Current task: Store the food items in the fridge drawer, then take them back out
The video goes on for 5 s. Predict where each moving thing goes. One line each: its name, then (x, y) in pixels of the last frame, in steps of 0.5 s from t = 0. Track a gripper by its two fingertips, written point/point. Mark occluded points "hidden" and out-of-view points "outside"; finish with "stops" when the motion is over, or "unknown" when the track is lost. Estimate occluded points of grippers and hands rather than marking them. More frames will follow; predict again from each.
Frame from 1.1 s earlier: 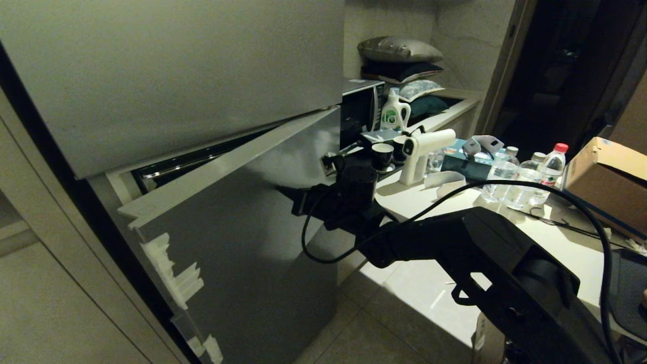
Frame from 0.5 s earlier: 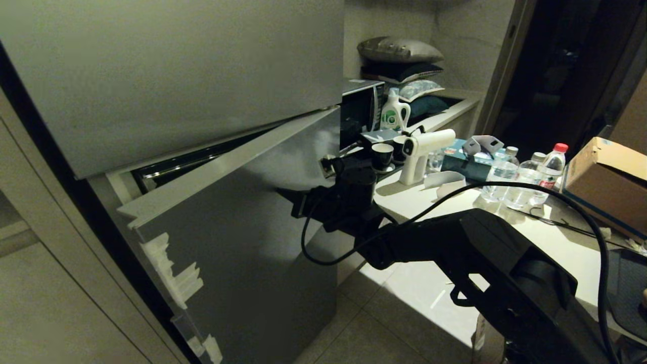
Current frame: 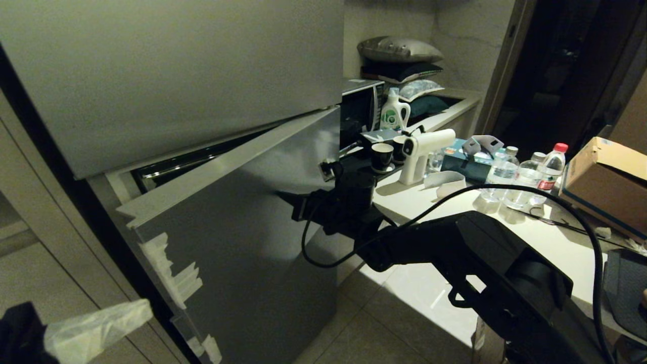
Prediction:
gray lower fridge door with white tape: (253, 250) (253, 250) (245, 243) (240, 239) stops
robot's left gripper: (145, 289)/(146, 290) (167, 240)/(168, 240) (152, 207)/(154, 207) (154, 192)/(156, 192) (118, 177)/(120, 176) (29, 208)/(32, 208) (6, 338)/(9, 338) outside outside outside outside
robot's right gripper: (279, 193)/(280, 193) (279, 195)/(280, 195) (282, 194)/(282, 194) (278, 196)/(279, 196) (298, 190)/(299, 190) (440, 175)/(441, 175) outside outside outside outside outside

